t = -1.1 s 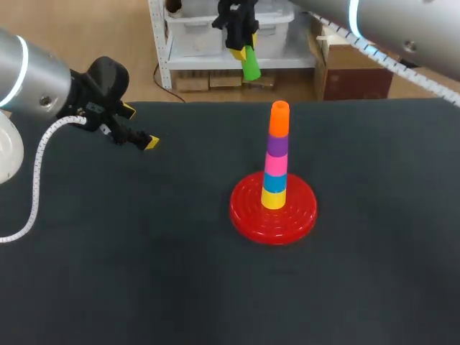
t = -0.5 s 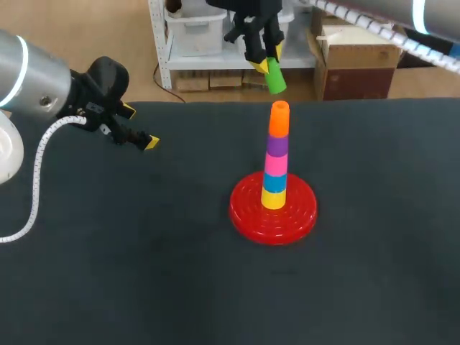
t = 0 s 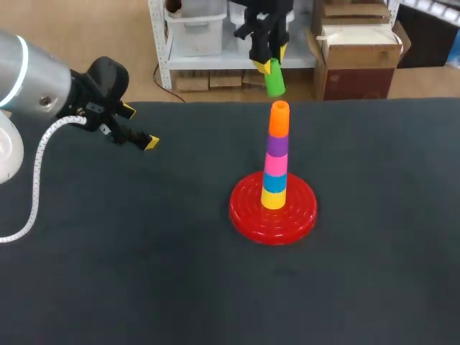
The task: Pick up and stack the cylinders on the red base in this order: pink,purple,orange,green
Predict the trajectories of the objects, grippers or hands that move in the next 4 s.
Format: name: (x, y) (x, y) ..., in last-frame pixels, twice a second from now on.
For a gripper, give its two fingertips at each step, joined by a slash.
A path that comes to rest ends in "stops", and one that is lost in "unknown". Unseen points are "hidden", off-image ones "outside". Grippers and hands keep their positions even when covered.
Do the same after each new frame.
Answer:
green cylinder: (273, 78) (280, 78) (285, 79) (289, 80) (291, 81) (287, 86) (284, 92) (282, 94) (280, 94)
robot's right gripper: (266, 71)/(275, 63) (275, 71)/(283, 63) (276, 75)/(283, 68) (281, 68)/(288, 61) (291, 71)/(297, 63) (283, 76)/(288, 68) (279, 85)/(284, 76) (277, 88)/(282, 80) (277, 88)/(282, 79)

